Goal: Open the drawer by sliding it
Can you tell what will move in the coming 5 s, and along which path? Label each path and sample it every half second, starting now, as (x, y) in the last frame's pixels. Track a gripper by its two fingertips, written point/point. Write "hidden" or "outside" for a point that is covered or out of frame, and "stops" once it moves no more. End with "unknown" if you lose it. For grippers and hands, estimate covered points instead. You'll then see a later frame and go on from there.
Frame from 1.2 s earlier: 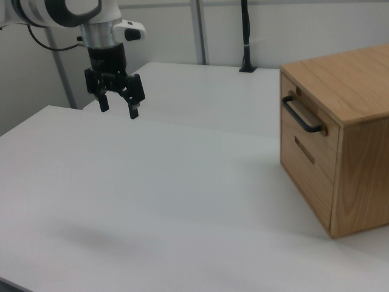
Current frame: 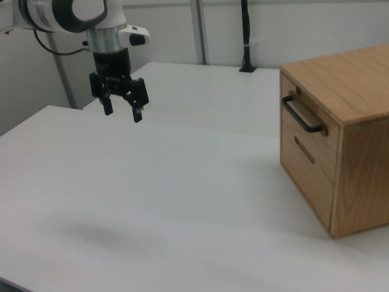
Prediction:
wooden drawer with black handle: (342, 119) (342, 119) (342, 119) (342, 119) (342, 119) (342, 119) (342, 119) (342, 119) (338, 120) (324, 123) (300, 129)
gripper: (137, 121)/(110, 115) (151, 115)/(121, 113) (200, 90)/(170, 104) (255, 78)/(230, 101) (280, 88)/(263, 110) (296, 95)/(281, 115) (296, 107)/(290, 116) (299, 111)/(293, 118) (297, 113)/(293, 118) (278, 117)/(274, 122) (247, 123)/(242, 127)

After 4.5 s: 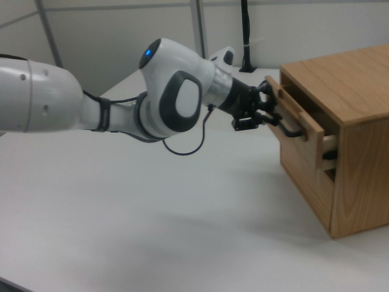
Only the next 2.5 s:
wooden drawer with black handle: (325, 123) (301, 129) (281, 134) stops
gripper: (279, 117)/(275, 122) (247, 123)/(243, 127) (198, 115)/(198, 115) (175, 114)/(162, 122) (123, 108)/(97, 109) (120, 116)/(97, 110)

